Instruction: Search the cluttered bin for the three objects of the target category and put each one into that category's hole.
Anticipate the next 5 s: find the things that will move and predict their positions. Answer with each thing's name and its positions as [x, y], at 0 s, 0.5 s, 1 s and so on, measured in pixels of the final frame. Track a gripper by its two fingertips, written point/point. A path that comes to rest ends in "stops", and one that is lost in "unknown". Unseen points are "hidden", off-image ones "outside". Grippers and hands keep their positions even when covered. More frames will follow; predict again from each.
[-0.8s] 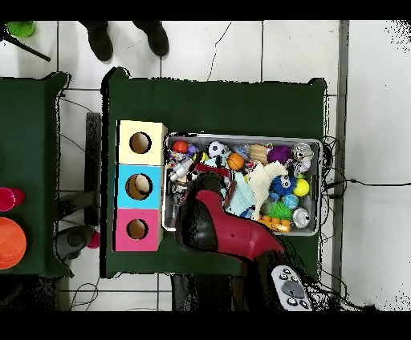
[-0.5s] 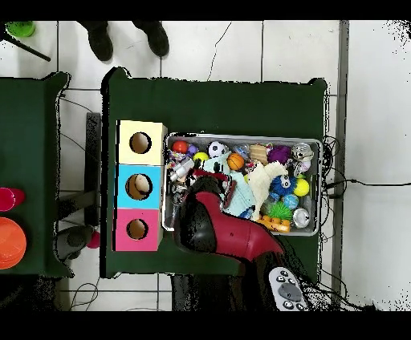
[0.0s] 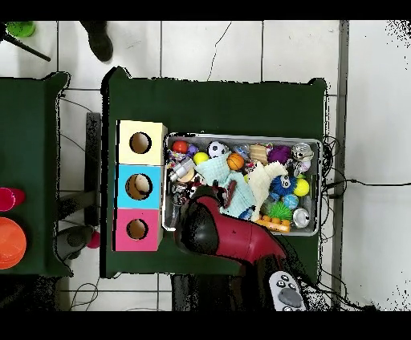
gripper: [204, 178]/[217, 180] [208, 177]/[221, 179] [214, 173]/[228, 176] [194, 172]/[207, 175] [174, 173]/[187, 175] [186, 174]/[199, 177] [195, 172]/[207, 175] [195, 171]/[208, 174] [195, 170]/[208, 174] [193, 167]/[206, 171] [204, 178]/[218, 183]

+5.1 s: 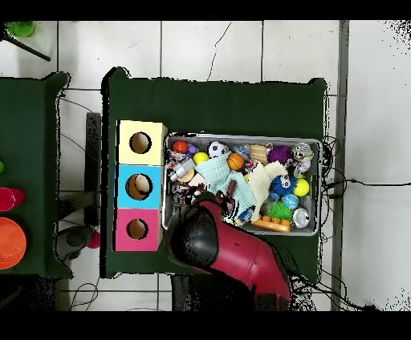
gripper: [209, 185]/[223, 190] [236, 195]/[251, 201] [253, 172]/[267, 178] [227, 164]/[241, 169] [196, 168]/[210, 172] [191, 169]/[205, 172] [193, 170]/[207, 173] [194, 170]/[207, 173] [209, 169]/[223, 173] [303, 206]/[316, 214] [282, 218]/[296, 224]

